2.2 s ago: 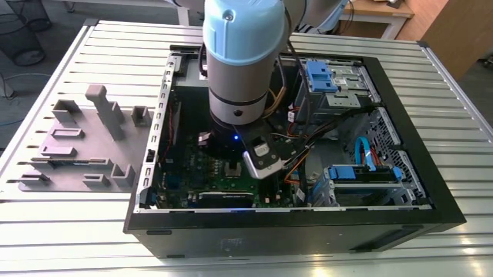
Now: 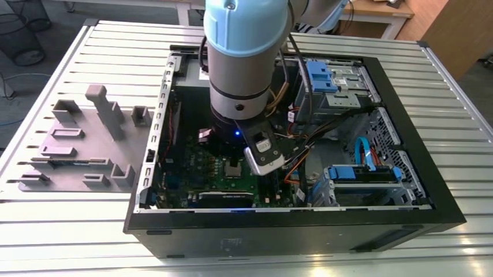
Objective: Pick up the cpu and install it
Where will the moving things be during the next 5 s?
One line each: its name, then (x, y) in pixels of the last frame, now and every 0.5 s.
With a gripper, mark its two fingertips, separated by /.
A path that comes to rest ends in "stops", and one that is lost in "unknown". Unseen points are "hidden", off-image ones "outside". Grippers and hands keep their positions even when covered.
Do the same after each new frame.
gripper: (238, 166)/(237, 166) (243, 166)/(242, 166) (247, 165)/(247, 165) (250, 163)/(250, 163) (255, 162)/(255, 162) (259, 159)/(259, 159) (259, 156)/(259, 156) (258, 152)/(258, 152) stops

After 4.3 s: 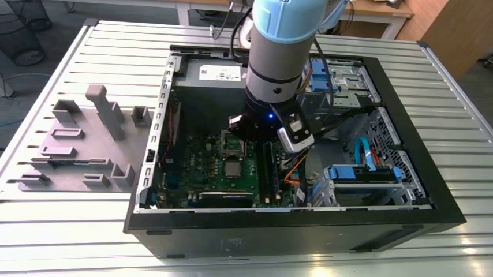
gripper: (260, 151)/(260, 151) (260, 151)/(260, 151) (259, 152)/(259, 152) (259, 151)/(259, 151) (259, 148)/(259, 148) (258, 144)/(258, 144) (258, 141)/(258, 141) stops

